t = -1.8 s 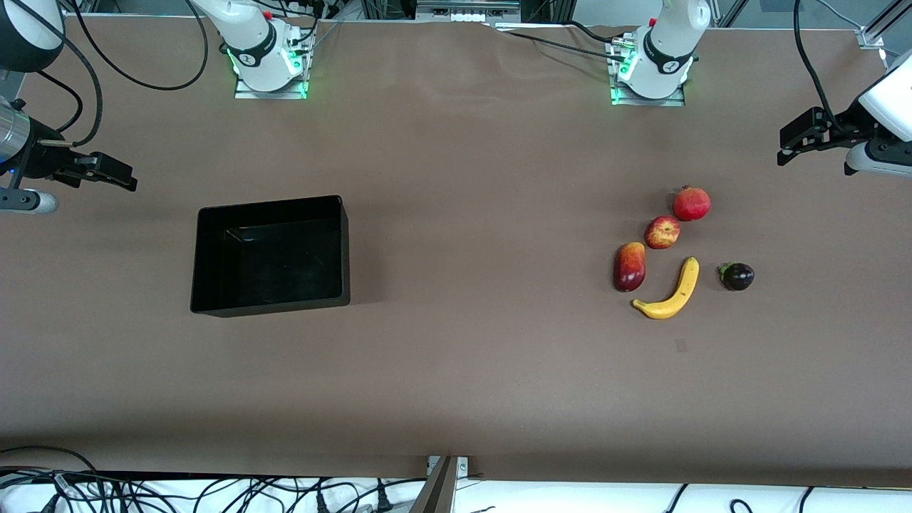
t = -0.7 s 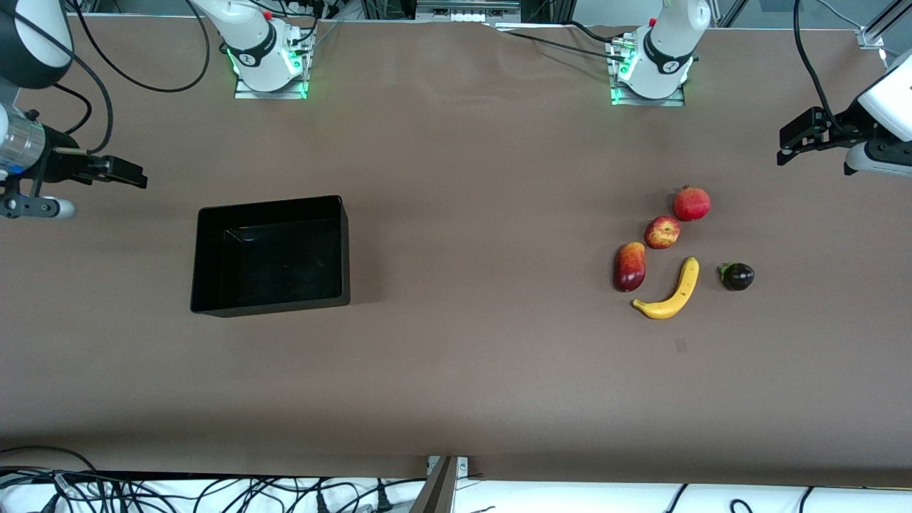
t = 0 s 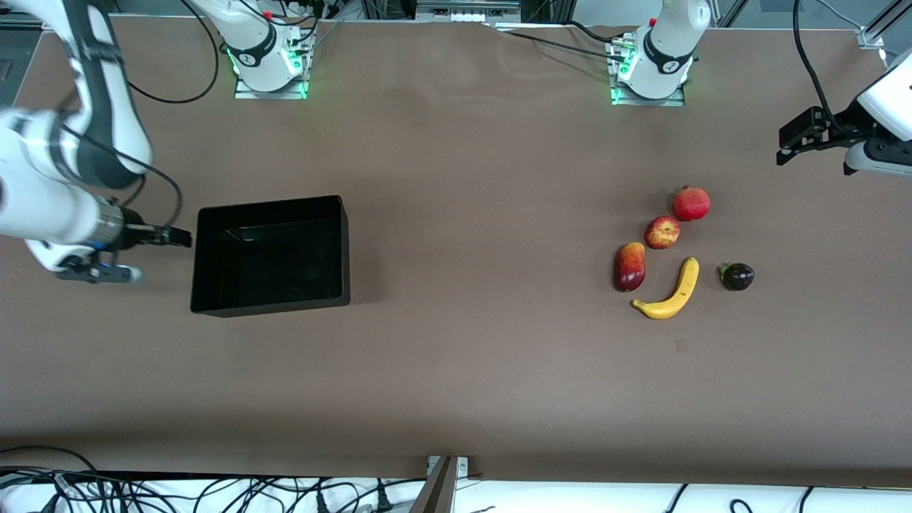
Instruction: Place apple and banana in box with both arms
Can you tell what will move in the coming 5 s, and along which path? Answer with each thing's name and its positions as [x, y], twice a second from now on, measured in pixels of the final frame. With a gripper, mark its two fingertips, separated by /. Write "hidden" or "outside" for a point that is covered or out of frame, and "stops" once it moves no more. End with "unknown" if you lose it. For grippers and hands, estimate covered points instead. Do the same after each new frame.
black box: [271, 255] [274, 255] [323, 262] [373, 269] [423, 274] [475, 263] [523, 252] stops
robot's left gripper: [780, 161]/[842, 170] [780, 160]/[841, 170] [780, 160]/[841, 170] [779, 160]/[840, 170] [779, 160]/[840, 170] [780, 160]/[841, 170] [790, 161]/[852, 169] [787, 168]/[847, 176] [770, 178]/[827, 187] [734, 208]/[784, 218] [687, 230]/[730, 239]
robot's right gripper: [144, 238]/[186, 241] [195, 258]/[220, 258] [209, 257]/[210, 257] [232, 264]/[234, 264] [358, 257]/[359, 257] [445, 236]/[446, 236] [451, 239]/[458, 239] [363, 248]/[404, 252] [180, 256]/[232, 258] [81, 217]/[135, 216] [79, 182]/[132, 182]

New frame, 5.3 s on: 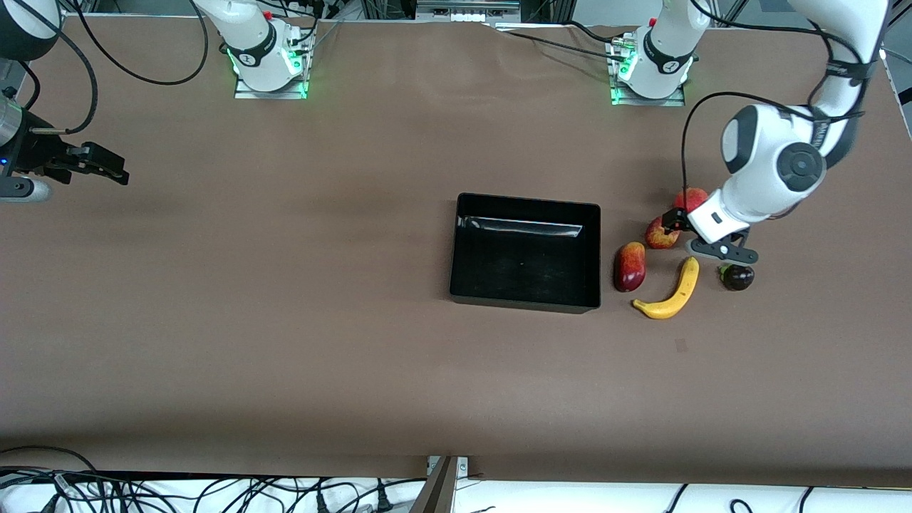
red-yellow apple: [663, 232] [663, 232] [663, 232] [663, 234] hidden hidden hidden hidden [483, 244] stops
robot's left gripper: [666, 231]/[705, 240] [649, 228]/[685, 237] [641, 230]/[674, 239] [649, 237]/[674, 244] [599, 231]/[629, 238] [510, 226]/[538, 227] [477, 238]/[502, 236] [471, 246]/[495, 244] [484, 256]/[522, 253] [614, 270]/[656, 278] [662, 283]/[697, 305]

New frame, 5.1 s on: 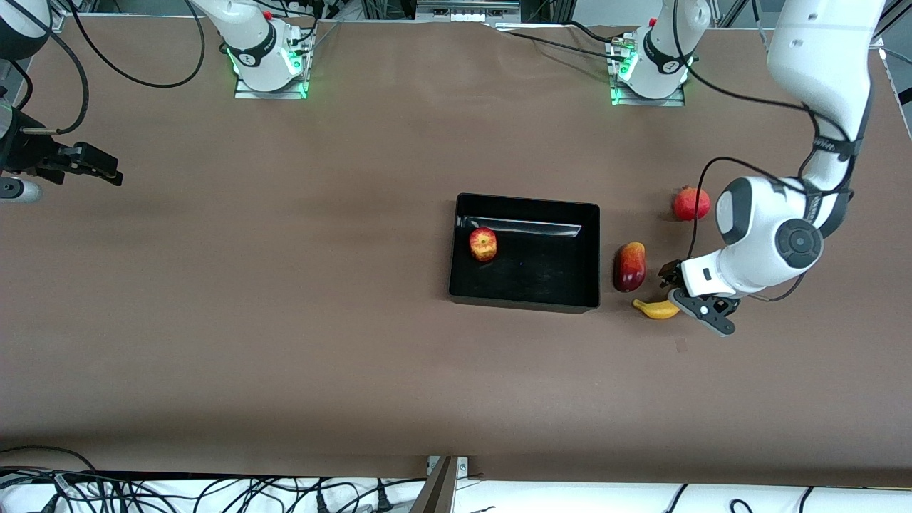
yellow banana: [673, 294] [673, 294] [665, 293] [628, 279] [565, 256] [548, 258] [552, 265] stops
robot's left gripper: [663, 286]/[697, 309] [658, 287]/[687, 314] [663, 293]/[674, 304] [629, 277]/[641, 288] [551, 242]/[564, 250] [546, 253]/[558, 261] [553, 258]/[567, 268] [554, 252]/[588, 274] [647, 212]/[695, 228] [736, 137]/[794, 146] [747, 139]/[803, 145]

